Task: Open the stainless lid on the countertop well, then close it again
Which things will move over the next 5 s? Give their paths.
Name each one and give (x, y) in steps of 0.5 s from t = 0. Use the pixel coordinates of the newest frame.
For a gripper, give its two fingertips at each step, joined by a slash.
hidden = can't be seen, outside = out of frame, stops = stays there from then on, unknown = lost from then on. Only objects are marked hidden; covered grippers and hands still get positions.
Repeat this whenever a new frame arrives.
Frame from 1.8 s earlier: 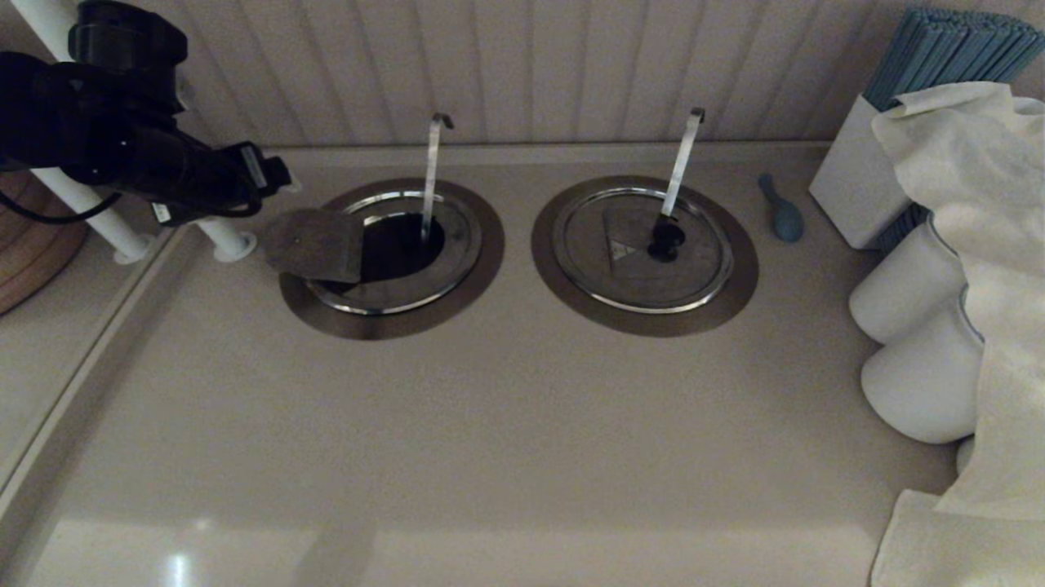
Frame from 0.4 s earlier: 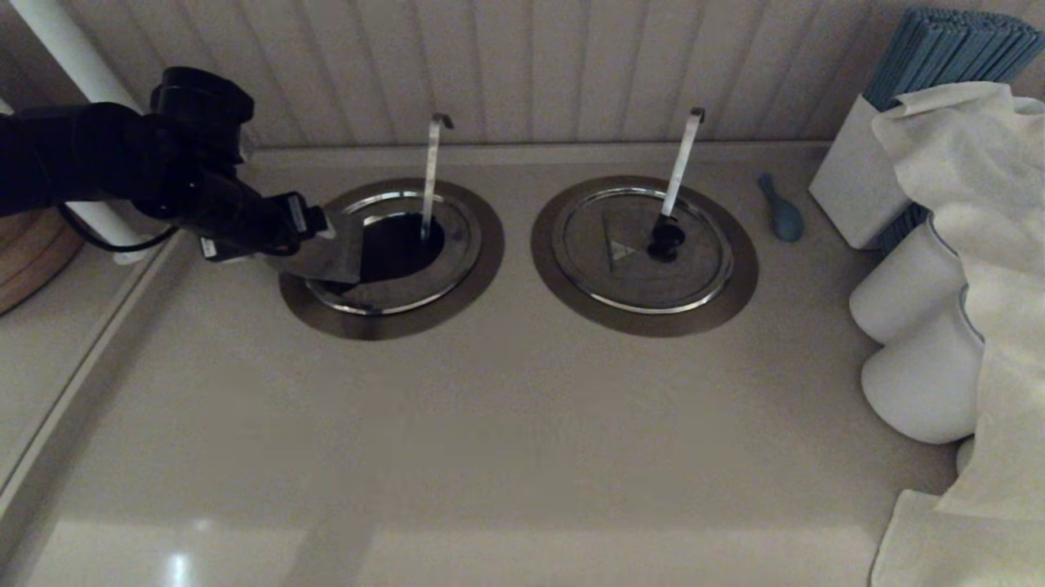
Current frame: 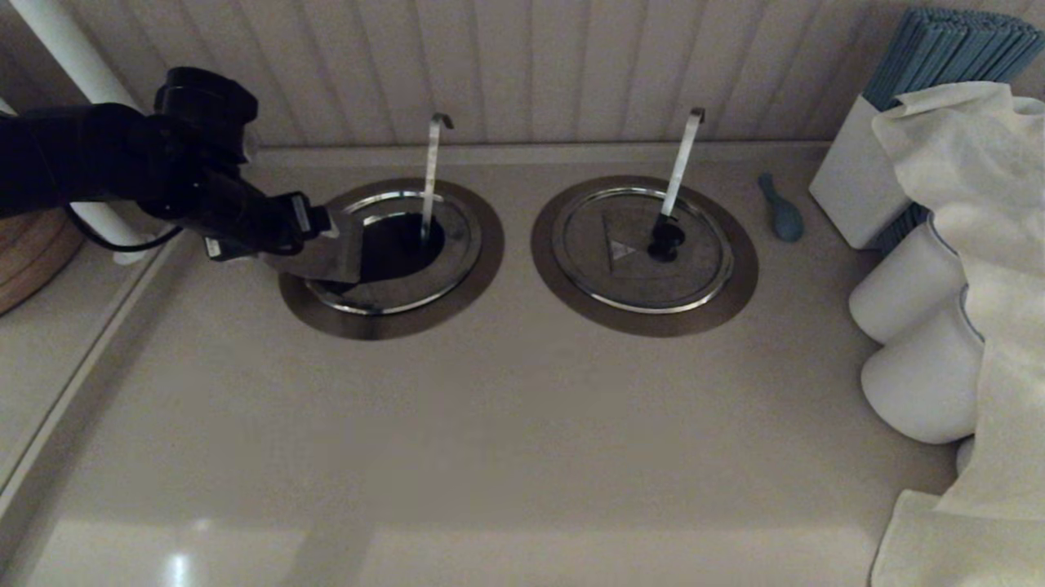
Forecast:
stainless hinged lid: (374, 249) (377, 249) (397, 243) (407, 235) stops
metal ladle with hooked handle: (433, 173) (434, 173) (446, 178) stops
robot's left gripper: (247, 254)/(329, 236) (262, 251)/(343, 233) (276, 248)/(357, 229) (279, 246)/(360, 226) (279, 248)/(360, 228) (280, 250)/(360, 229) (293, 257)/(365, 226) (293, 243)/(362, 209) (293, 243)/(362, 208) (294, 235)/(361, 198) (294, 234)/(361, 196)

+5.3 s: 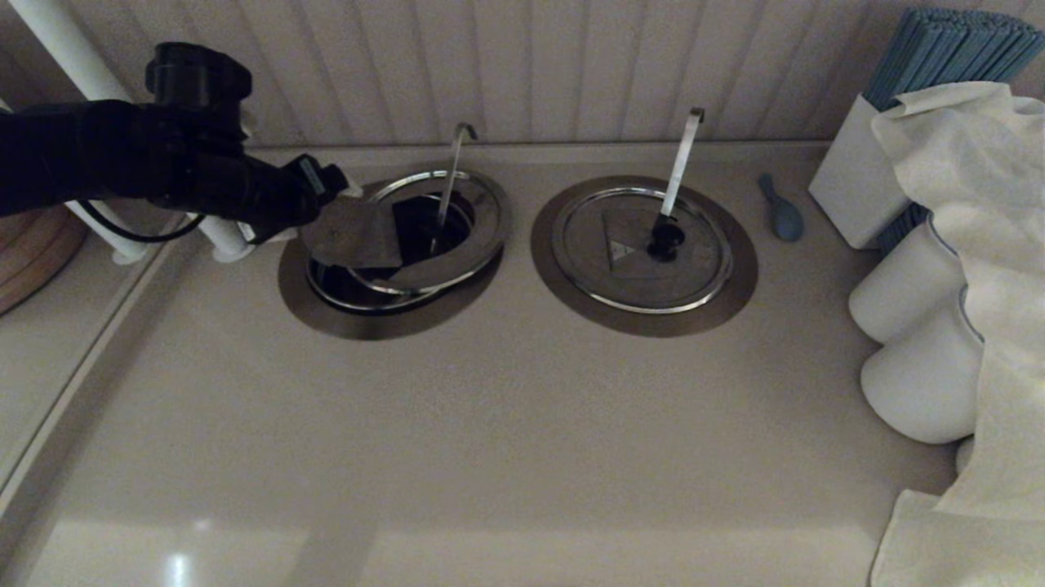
stainless hinged lid: (410, 233) (410, 233) (410, 230) (410, 226) (408, 232) (397, 239) (389, 243) (380, 248) stops
robot's left gripper: (284, 232)/(351, 194) (298, 192)/(359, 141) (397, 243)/(459, 208) (420, 263)/(481, 234) (411, 261)/(475, 235) (391, 263)/(457, 238) (372, 271)/(439, 248) (366, 274)/(435, 250) (366, 265)/(435, 240) (365, 223)/(429, 183) (281, 196)/(342, 140)

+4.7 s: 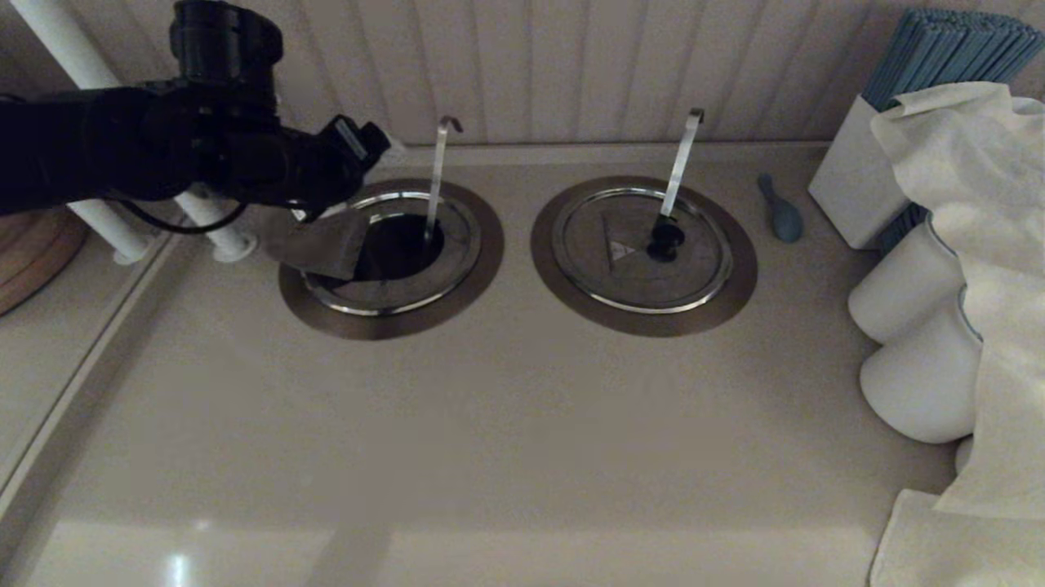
robot's left gripper: (338, 205)/(400, 153) (247, 221)/(304, 162) (240, 243)/(286, 184) (246, 257)/(291, 199) (251, 264)/(295, 206) (255, 267)/(298, 208) (267, 250)/(305, 191) (266, 246)/(304, 186) (268, 236)/(306, 175) (274, 226)/(312, 162) (286, 216)/(323, 150)

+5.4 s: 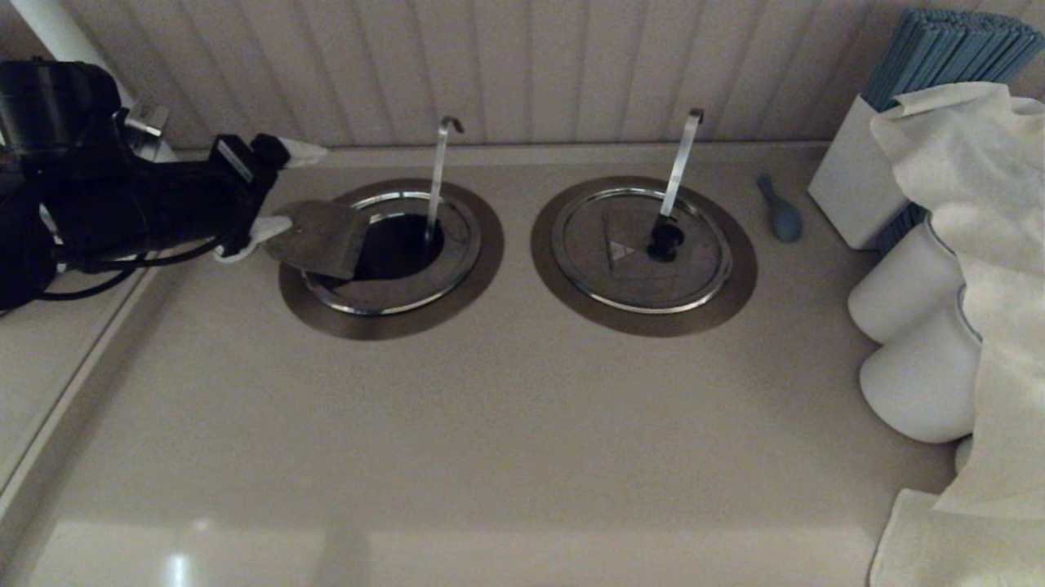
robot's left gripper: (281, 222)/(321, 156) (243, 231)/(285, 171) (253, 252)/(297, 196) (257, 255)/(301, 201) (266, 252)/(306, 194) (273, 244)/(313, 185) (278, 230)/(317, 168) (297, 232)/(337, 170) (327, 234)/(367, 175) (336, 234)/(379, 177) (325, 226)/(376, 180)

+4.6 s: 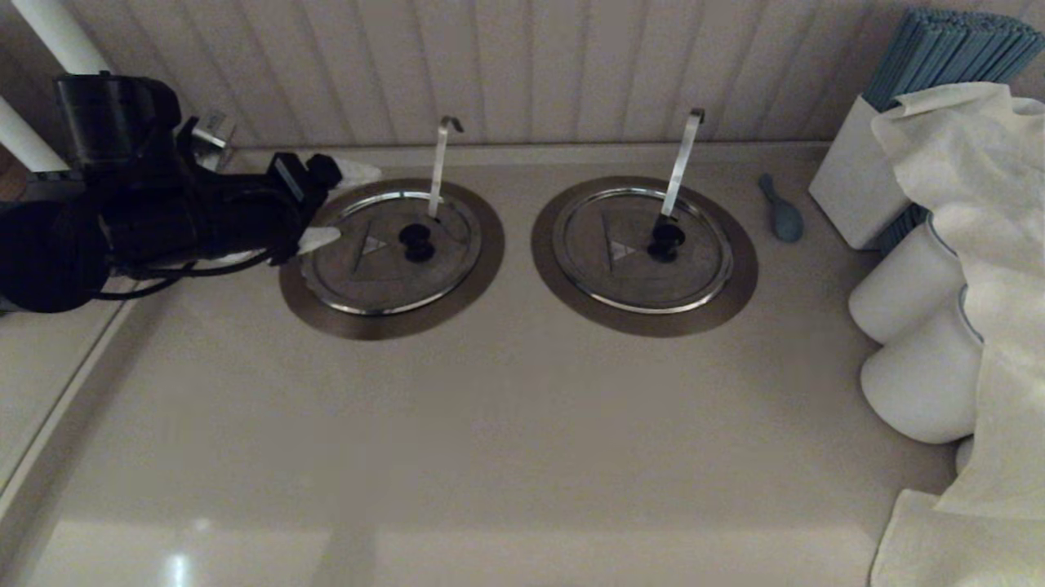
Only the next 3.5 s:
robot's left gripper: (335, 232)/(378, 175) (317, 224)/(373, 184) (251, 219)/(335, 213) (126, 199)/(187, 201) outside outside outside outside

